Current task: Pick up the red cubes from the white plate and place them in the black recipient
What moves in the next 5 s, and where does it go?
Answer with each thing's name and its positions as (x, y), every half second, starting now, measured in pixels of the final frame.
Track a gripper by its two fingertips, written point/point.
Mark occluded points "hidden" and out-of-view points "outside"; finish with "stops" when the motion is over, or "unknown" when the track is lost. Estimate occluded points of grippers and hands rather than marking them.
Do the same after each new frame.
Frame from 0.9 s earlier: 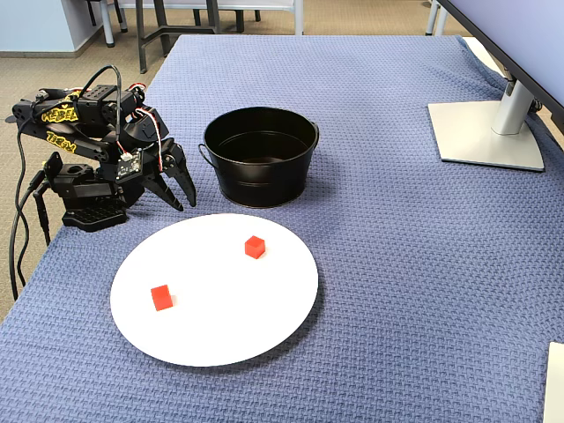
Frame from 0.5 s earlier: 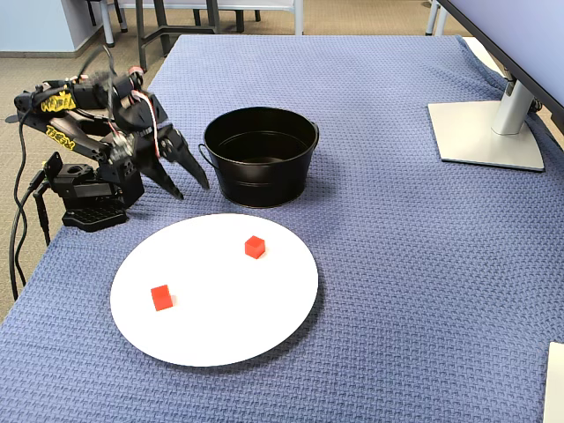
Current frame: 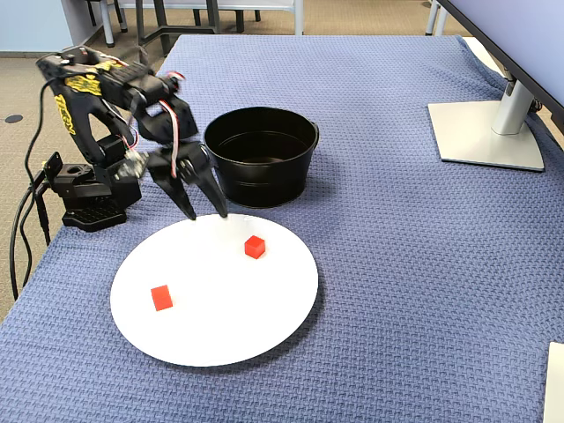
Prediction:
red cube: (255, 247) (255, 247) (255, 247) (254, 246) (253, 227) (256, 135) hidden hidden hidden hidden hidden
gripper: (200, 223)/(217, 222) (225, 227)/(239, 234) (243, 238)/(259, 246) (248, 247)/(258, 252) (248, 236)/(251, 237) (249, 131)/(252, 130) (254, 111)/(275, 101) (212, 213)/(236, 203) (174, 264)/(196, 253) (154, 303)/(180, 296) (152, 308)/(167, 304)

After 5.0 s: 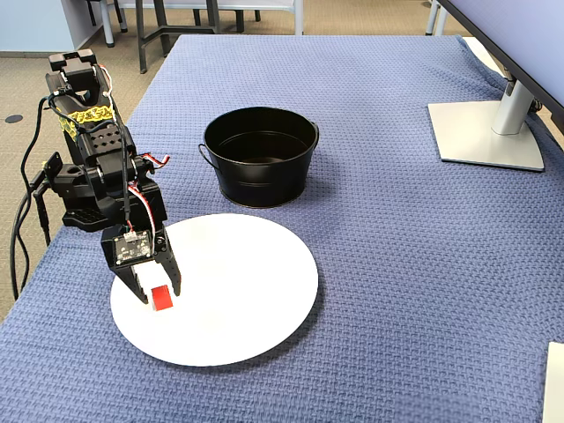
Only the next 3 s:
red cube: (161, 298) (157, 300) (166, 280) (220, 182) (248, 157) (246, 167) (246, 167)
gripper: (152, 308)/(167, 304) (151, 308)/(159, 306) (162, 290)/(166, 290) (241, 155)/(244, 154) (246, 127)/(269, 110) (201, 178)/(206, 176) (191, 197)/(195, 195)

